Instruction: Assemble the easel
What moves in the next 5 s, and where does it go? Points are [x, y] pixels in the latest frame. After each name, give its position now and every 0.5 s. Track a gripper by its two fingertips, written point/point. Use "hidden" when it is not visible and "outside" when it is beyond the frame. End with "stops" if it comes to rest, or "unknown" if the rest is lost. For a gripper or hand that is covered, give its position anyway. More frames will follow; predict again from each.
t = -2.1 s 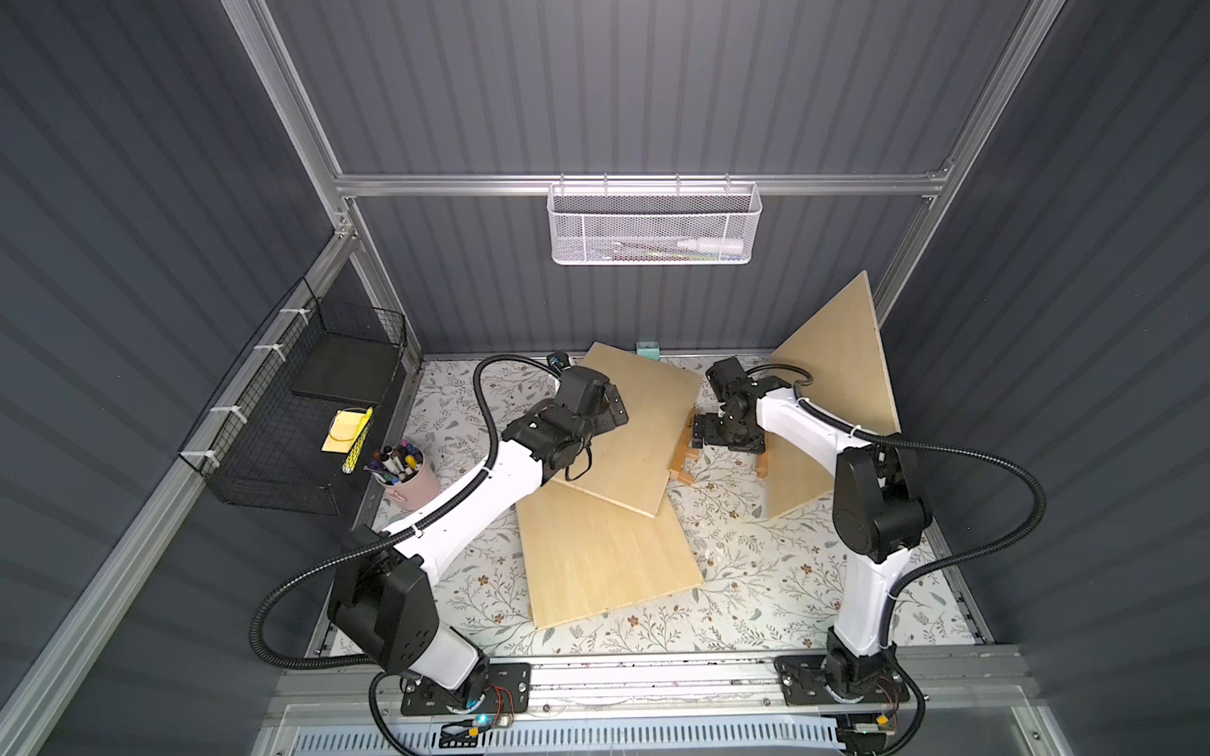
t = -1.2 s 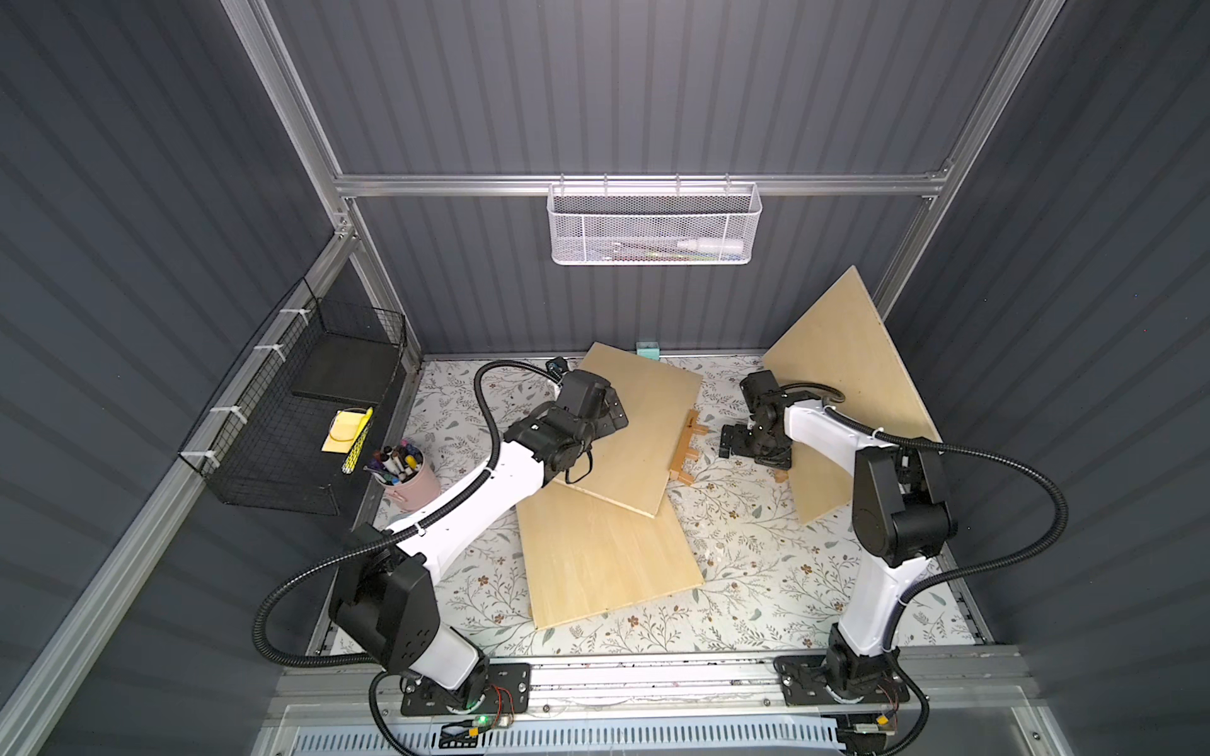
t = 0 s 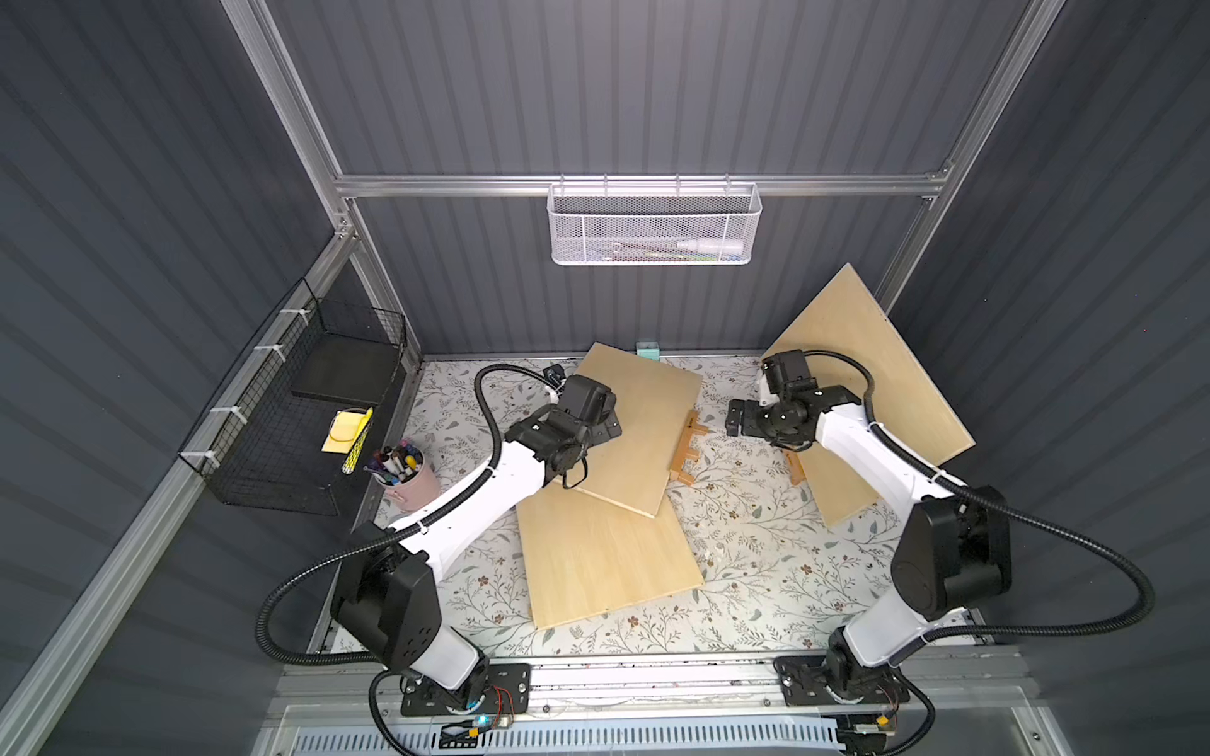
light plywood board: [613, 427] [613, 427] [613, 427] [624, 420] [636, 406] [640, 398] [644, 393] [647, 392] [619, 384] [557, 365] [525, 358]
small wooden easel: [652, 438] [652, 438] [652, 438] [657, 432] [659, 430] [660, 429] [660, 429] [660, 429] [660, 428] [658, 426] [665, 415]
robot's left gripper: [559, 430]/[604, 413] [516, 430]/[556, 413] [542, 440]/[576, 427] [563, 452]/[576, 445] [577, 423]/[581, 420] [594, 419]/[601, 417] [619, 414]/[626, 411] [628, 417]/[630, 417] [604, 427]/[607, 427] [541, 417]/[545, 416] [523, 415]/[527, 414]
robot's right gripper: [727, 424]/[770, 430] [682, 434]/[723, 435] [676, 449]/[716, 452] [673, 458]/[712, 464] [666, 450]/[703, 457] [666, 446]/[702, 454] [669, 441]/[705, 448] [669, 450]/[707, 454] [673, 433]/[712, 435] [683, 432]/[715, 436] [695, 439]/[702, 441]

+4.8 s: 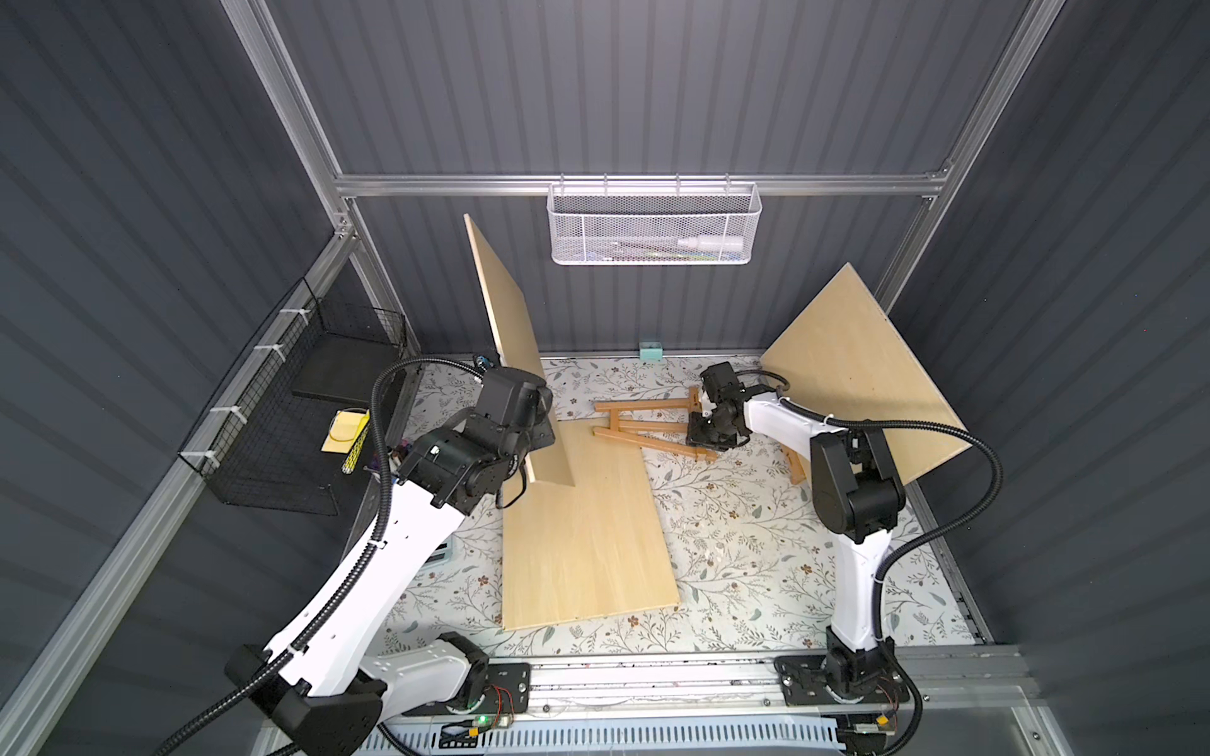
light plywood board: [520, 359] [533, 358] [545, 357] [557, 357] [567, 358] [566, 365] [562, 375] [576, 386] [652, 384] [681, 359] [694, 368]
small wooden easel: [656, 425] [680, 398] [683, 394] [682, 396] [683, 399] [692, 409] [698, 418] stops
robot's left gripper: [524, 415]/[527, 413] [531, 414]/[535, 413] [558, 408]/[562, 408] [563, 404]/[567, 403] [563, 403]/[567, 403] [560, 406]/[564, 405] [547, 413]/[551, 413] [531, 435]/[536, 436] [585, 432]/[588, 433] [642, 379]/[645, 379] [655, 382]/[658, 382]
robot's right gripper: [687, 441]/[701, 443] [720, 428]/[726, 432] [707, 407]/[711, 411] [696, 424]/[699, 429] [699, 442]/[702, 447] [708, 458]/[717, 468] [718, 444]/[737, 460] [730, 393]/[753, 407] [745, 390]/[771, 404] [811, 367]/[841, 385] [808, 379]/[839, 398]

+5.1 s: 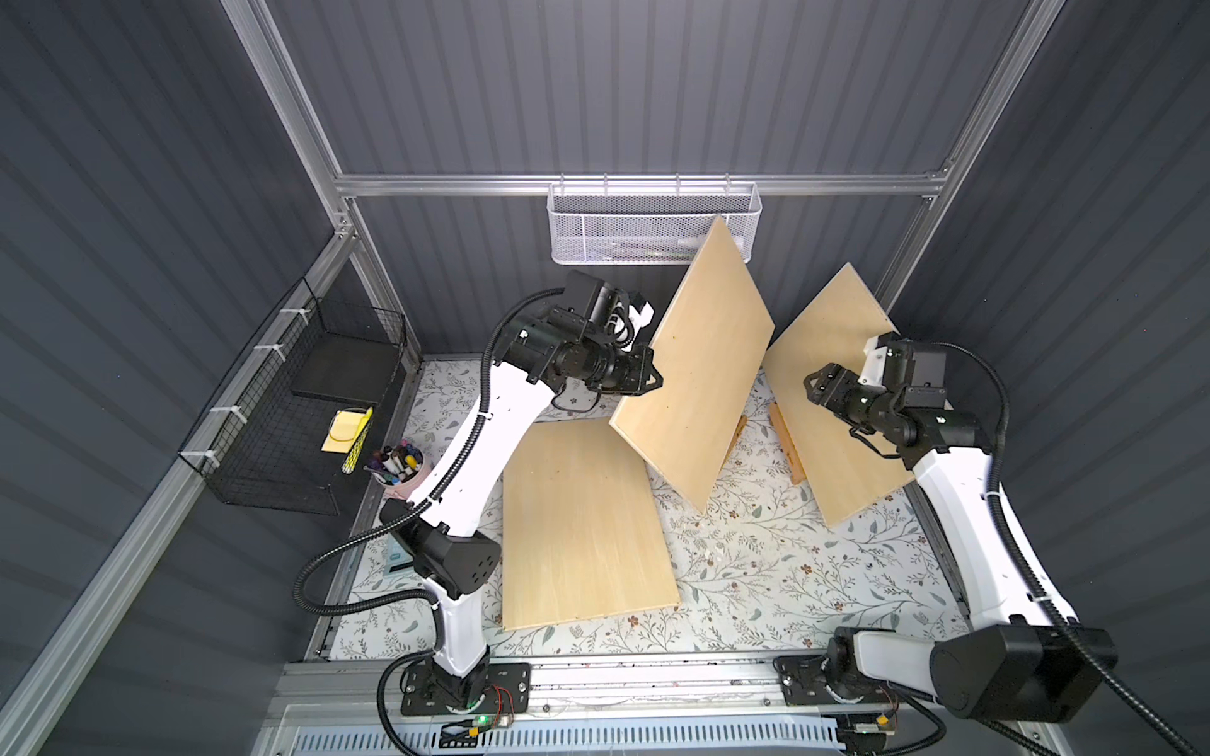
light plywood board: [696, 370] [695, 396] [696, 400] [698, 401] [696, 401] [690, 393] [676, 374] [664, 361] [650, 351] [639, 346] [635, 346]
small wooden easel: [698, 418] [698, 418] [698, 418] [698, 418] [698, 418] [692, 412] [679, 400] [663, 388] [649, 377] stops
robot's left gripper: [658, 382]/[661, 383] [663, 406]/[666, 406] [667, 403]/[673, 405] [666, 347]/[704, 354] [525, 333]/[578, 323] [507, 344]/[560, 330] [505, 347]/[560, 333] [512, 347]/[568, 334] [505, 346]/[562, 332] [500, 351]/[558, 337] [452, 438]/[503, 414]
robot's right gripper: [807, 380]/[837, 399] [803, 384]/[832, 403] [799, 385]/[829, 404] [793, 384]/[822, 402] [731, 425]/[758, 438] [715, 466]/[730, 476] [692, 440]/[704, 453] [682, 419]/[693, 433] [650, 409]/[661, 424] [629, 405]/[642, 422] [640, 453]/[661, 460]

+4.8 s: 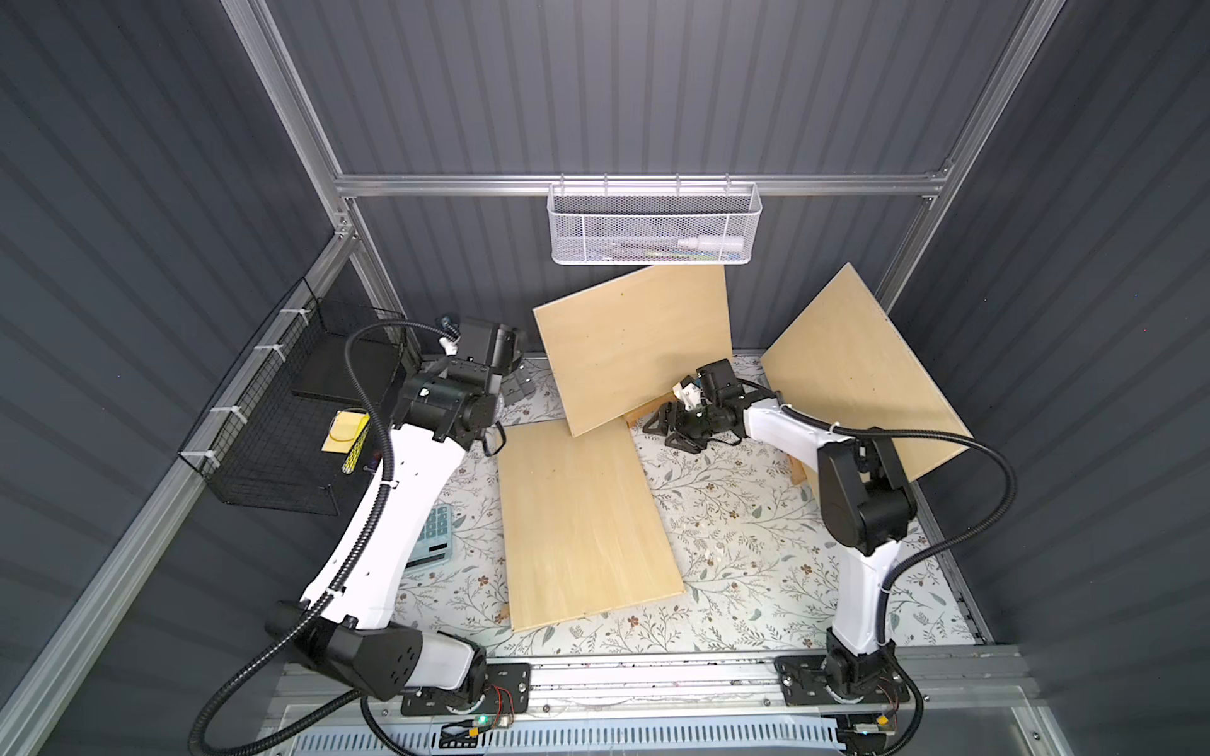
light plywood board: [579, 518] [579, 518] [549, 526] [537, 529] [537, 529] [537, 529] [537, 529] [538, 528] [556, 516] [579, 506] [589, 503]
robot's left gripper: [457, 397]/[510, 374] [463, 496]/[513, 475] [464, 557]/[513, 534] [461, 549]/[510, 527] [463, 533]/[511, 508] [465, 526]/[512, 499] [449, 538]/[496, 511] [455, 572]/[500, 542] [493, 545]/[535, 520] [521, 534]/[557, 519] [538, 533]/[572, 523]
robot's right gripper: [643, 431]/[663, 443] [629, 490]/[652, 494] [591, 500]/[615, 498] [634, 456]/[660, 463] [641, 422]/[665, 439] [605, 407]/[628, 427] [619, 433]/[646, 446] [602, 487]/[631, 486] [593, 495]/[620, 493] [606, 483]/[635, 480] [613, 479]/[641, 475]

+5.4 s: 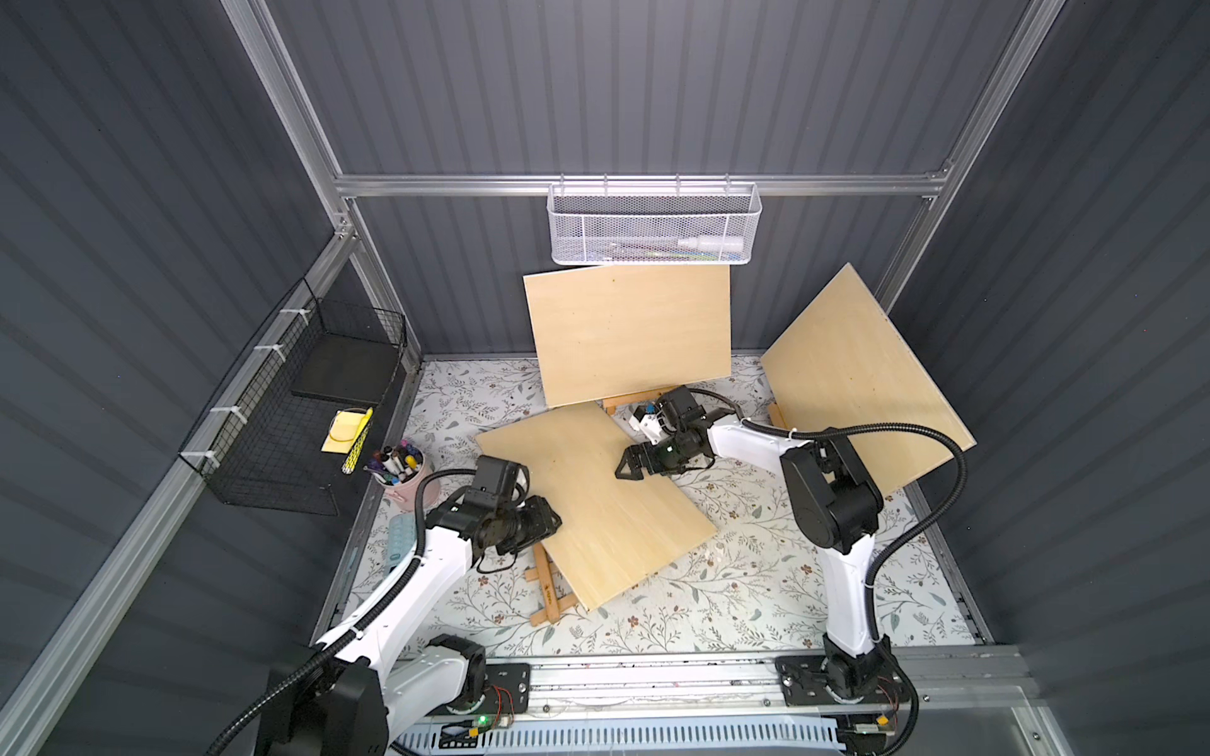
light plywood board: [630, 331] [633, 334] [638, 331] [649, 329] [668, 328] [688, 327] stops
light plywood board: [594, 501] [598, 499] [587, 497] [572, 491] [555, 482] [539, 472] [545, 468] [537, 470] [517, 490] [524, 497] [540, 494]
robot's left gripper: [544, 529]/[563, 520] [546, 524]/[561, 513] [537, 510]/[549, 501] [512, 477]/[513, 476] [510, 471]/[513, 469] [499, 450]/[502, 448] [505, 443]/[507, 441] [494, 454]/[496, 452] [470, 502]/[475, 497] [427, 584]/[452, 560] [435, 521]/[470, 494]
robot's right gripper: [615, 479]/[643, 475] [620, 479]/[649, 475] [619, 483]/[648, 482] [591, 531]/[614, 519] [590, 535]/[612, 521] [620, 452]/[645, 446] [728, 367]/[762, 382] [715, 390]/[750, 404] [689, 424]/[725, 433] [690, 436]/[727, 445] [702, 413]/[738, 425]

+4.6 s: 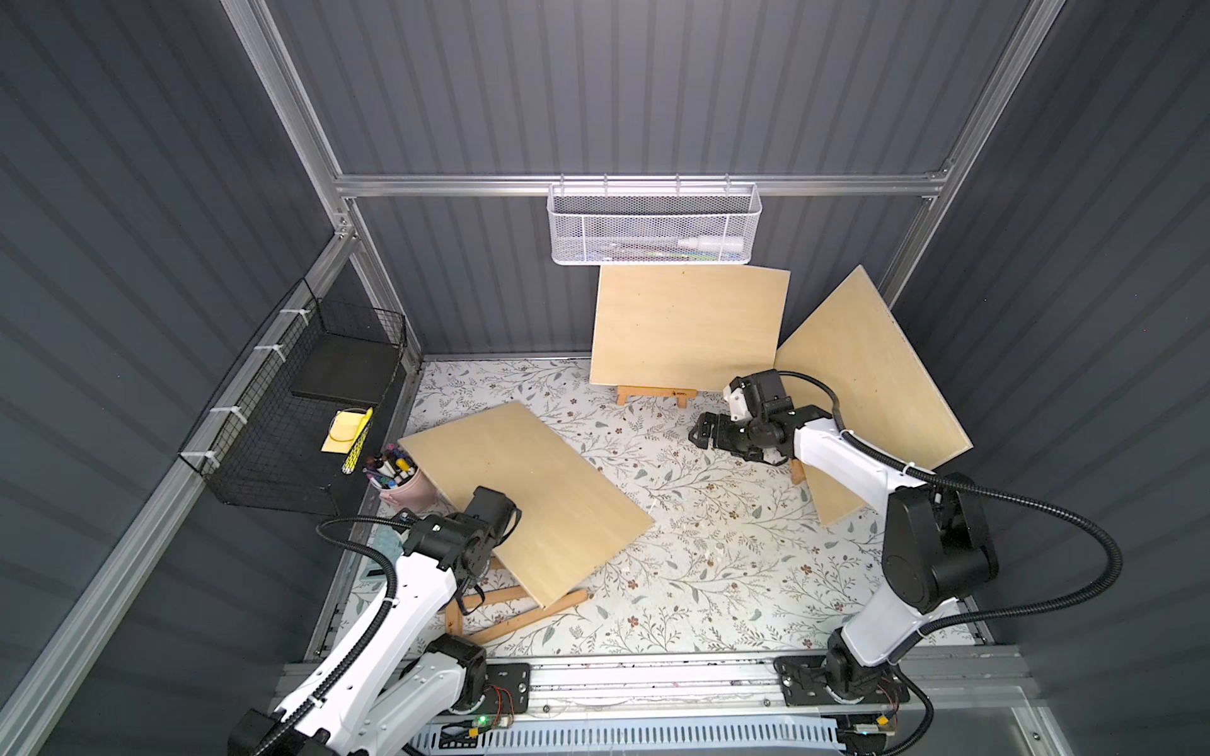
light plywood board: [688, 327] [688, 327] [688, 327] [688, 327] [688, 327] [688, 327] [678, 327] [655, 327] [649, 326] [641, 322] [633, 318]
small wooden easel: [656, 361] [656, 361] [656, 361] [656, 361] [655, 361] [651, 362] [642, 363] [623, 363] [618, 362] [613, 358] [606, 354]
robot's left gripper: [426, 585]/[452, 559] [457, 499]/[494, 477] [569, 398]/[605, 396] [587, 361]/[611, 367] [596, 353]/[605, 357] [611, 366]/[611, 367] [604, 373]/[605, 374] [575, 374]/[577, 375] [571, 373]/[574, 374] [558, 370]/[562, 371] [546, 363]/[552, 364]
robot's right gripper: [691, 436]/[727, 445] [704, 406]/[740, 418] [700, 409]/[734, 420] [698, 425]/[731, 434] [699, 431]/[732, 438] [693, 442]/[727, 447] [684, 446]/[718, 450] [680, 437]/[715, 442] [708, 378]/[741, 398] [715, 354]/[742, 380] [708, 336]/[733, 360]

